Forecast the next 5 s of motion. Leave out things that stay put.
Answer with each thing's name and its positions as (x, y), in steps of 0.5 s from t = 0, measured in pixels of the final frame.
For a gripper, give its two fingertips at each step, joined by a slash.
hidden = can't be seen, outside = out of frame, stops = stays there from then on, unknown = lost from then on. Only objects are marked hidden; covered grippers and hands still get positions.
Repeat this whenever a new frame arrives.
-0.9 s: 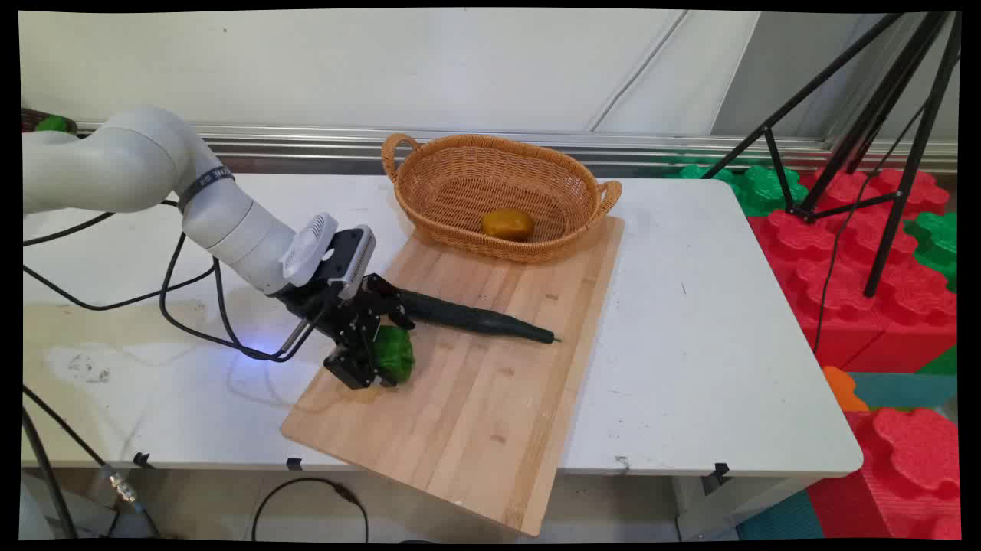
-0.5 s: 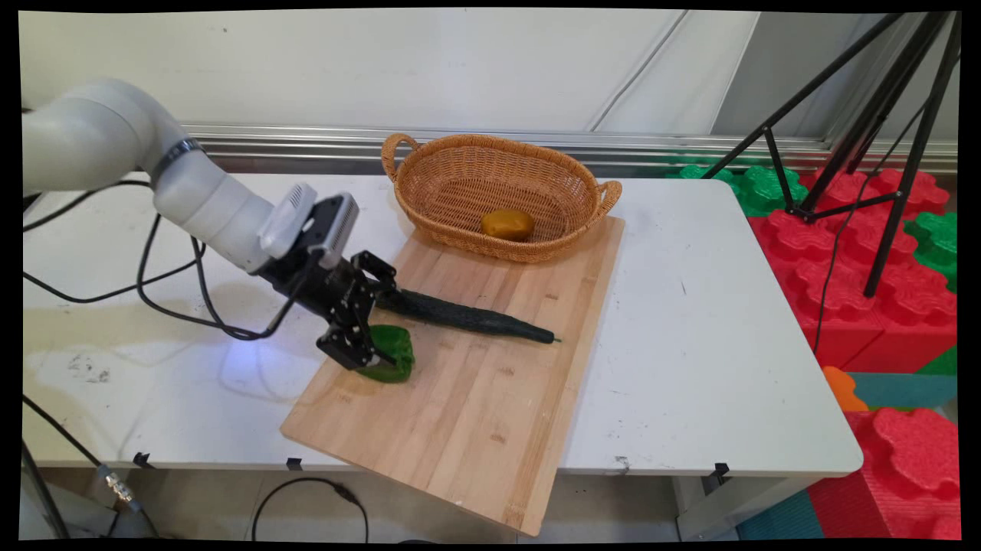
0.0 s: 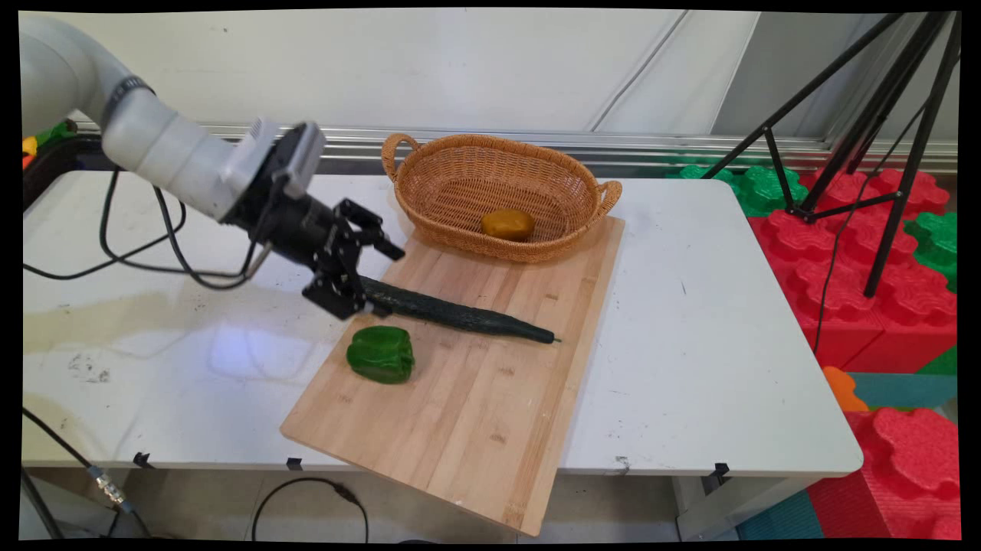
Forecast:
yellow-brown potato: (507, 225) (507, 225) (507, 225) (507, 225) (507, 225) (507, 225) (508, 224) (510, 218) (509, 209) (493, 196) (467, 198)
black robot gripper: (386, 312)/(402, 256) (399, 248)/(403, 197) (434, 226)/(431, 180) (471, 209)/(462, 168) (502, 220)/(491, 182) (515, 232)/(505, 196) (522, 236)/(511, 204) (525, 231)/(516, 206) (524, 221)/(515, 196) (508, 209)/(499, 182) (479, 213)/(474, 182)

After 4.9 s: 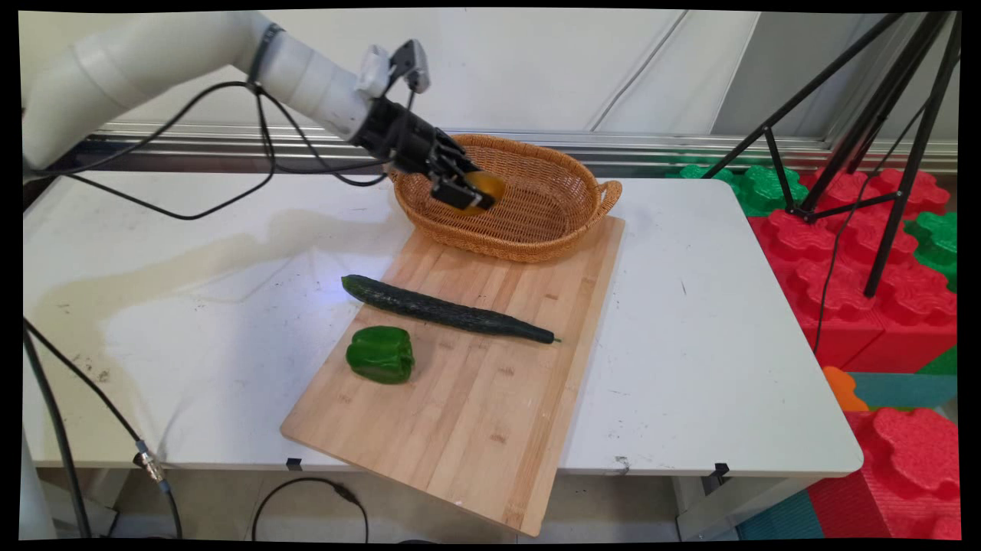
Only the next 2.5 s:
yellow-brown potato: (475, 190) (443, 222) (416, 259) (426, 323) (450, 359) (463, 372)
black robot gripper: (489, 204)/(481, 175) (453, 239)/(453, 203) (421, 279)/(429, 238) (429, 346)/(444, 306) (455, 384)/(466, 343) (471, 396)/(480, 357)

